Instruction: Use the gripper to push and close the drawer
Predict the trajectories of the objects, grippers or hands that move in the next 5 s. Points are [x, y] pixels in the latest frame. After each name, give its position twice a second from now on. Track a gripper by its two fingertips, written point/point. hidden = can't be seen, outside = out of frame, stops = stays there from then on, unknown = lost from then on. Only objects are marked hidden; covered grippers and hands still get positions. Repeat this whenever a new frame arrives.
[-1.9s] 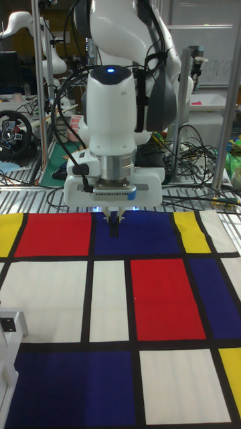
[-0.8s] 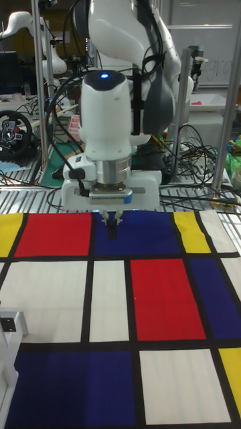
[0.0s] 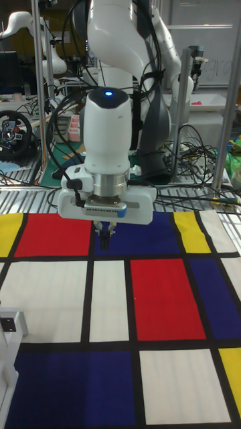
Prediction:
robot gripper: [102, 249]/[107, 250] [103, 249]/[107, 249] [102, 249]/[107, 249] [101, 251]/[105, 251] [92, 254]/[96, 254] [73, 259]/[77, 260] [63, 262]/[67, 263] [59, 265]/[63, 265] [52, 267]/[56, 267] [30, 274]/[34, 274] [18, 285]/[22, 286]

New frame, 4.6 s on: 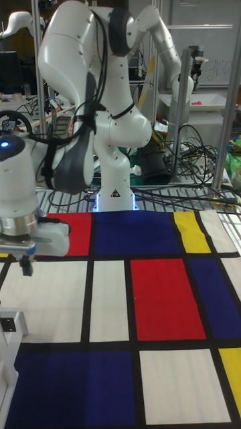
white drawer: [11, 321] [11, 321] [11, 321] [11, 323] [11, 327] [11, 331] [9, 336] [7, 343] [6, 346] stops
white cabinet: [7, 368] [7, 368] [7, 368] [7, 368] [7, 368] [7, 368] [6, 371] [5, 375] [5, 377] stops
robot gripper: [25, 275]/[29, 276] [17, 288]/[21, 288] [8, 300]/[12, 300] [3, 308]/[7, 308] [2, 313]/[5, 313] [0, 317]/[2, 318] outside outside outside outside outside

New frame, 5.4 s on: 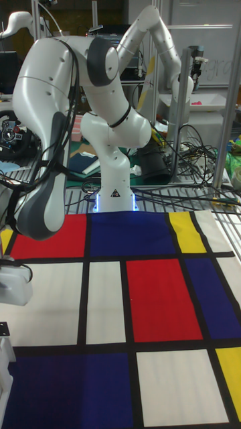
white drawer: [5, 346] [5, 346] [5, 346] [5, 347] [3, 363] [2, 371] [1, 377] [1, 378] [1, 380] stops
white cabinet: [5, 378] [5, 378] [5, 378] [5, 378] [4, 385] [3, 389] [2, 393] stops

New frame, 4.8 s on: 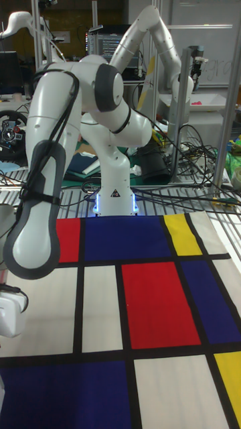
white cabinet: [2, 395] [2, 395] [2, 395] [2, 395] [2, 395] [2, 395] [2, 395] [2, 395] [2, 395] [1, 397] [0, 400]
robot gripper: outside outside outside outside outside [0, 346]/[1, 347] [0, 349]/[2, 350] [0, 355]/[2, 355] [0, 360]/[3, 361] outside outside

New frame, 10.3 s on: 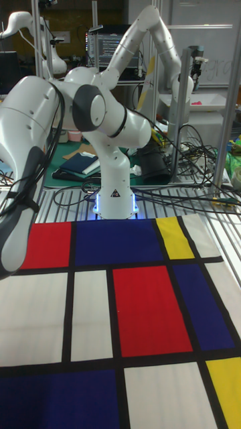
colour-block tablecloth: [114, 328] [114, 327] [114, 326] [116, 322] [118, 320] [119, 318] stops

